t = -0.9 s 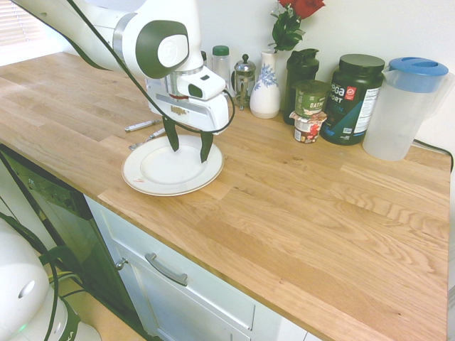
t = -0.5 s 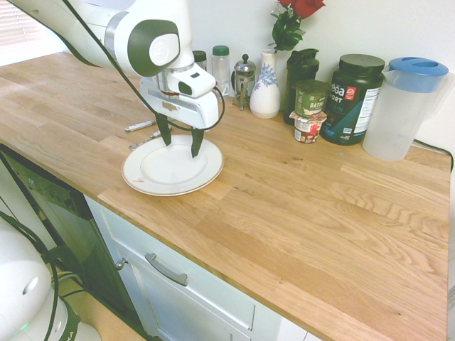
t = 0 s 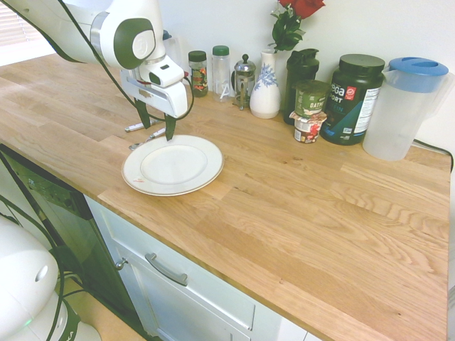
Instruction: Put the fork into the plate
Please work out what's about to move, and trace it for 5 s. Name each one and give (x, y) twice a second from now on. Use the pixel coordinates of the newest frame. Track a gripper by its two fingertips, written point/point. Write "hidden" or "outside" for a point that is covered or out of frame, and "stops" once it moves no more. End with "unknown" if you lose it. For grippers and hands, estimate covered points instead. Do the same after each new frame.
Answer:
fork with white handle: (153, 122) (153, 122) (153, 122) (153, 122) (153, 123) (154, 122) (165, 114) (180, 107) (181, 124) (175, 144) (169, 154)
gripper: (170, 137)/(150, 126) (149, 127)/(131, 117) (147, 131)/(129, 121) (146, 130)/(129, 121) (148, 129)/(136, 123) (146, 127)/(142, 125) (157, 117)/(156, 116) (167, 106)/(166, 105) (172, 130)/(171, 129) (164, 150)/(164, 150) (156, 162)/(155, 161)

